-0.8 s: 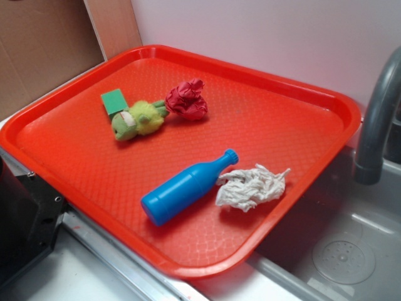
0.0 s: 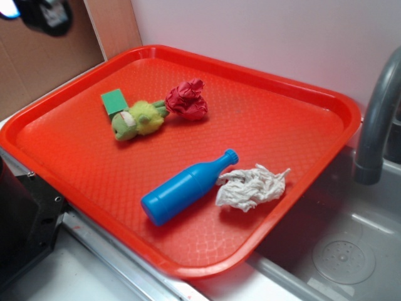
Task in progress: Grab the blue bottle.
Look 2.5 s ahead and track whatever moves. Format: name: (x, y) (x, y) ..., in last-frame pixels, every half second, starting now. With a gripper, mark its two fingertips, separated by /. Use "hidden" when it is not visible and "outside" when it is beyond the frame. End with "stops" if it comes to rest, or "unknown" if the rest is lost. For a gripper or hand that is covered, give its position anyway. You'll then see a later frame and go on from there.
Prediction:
blue plastic bottle: (186, 188) (186, 188) (186, 188) (180, 163) (169, 121) (160, 87)
robot's right gripper: (27, 27)/(65, 37) (104, 104)/(146, 115) (150, 164)/(186, 183) (172, 196)/(204, 224) (177, 188)/(203, 211) (142, 90)/(165, 105)

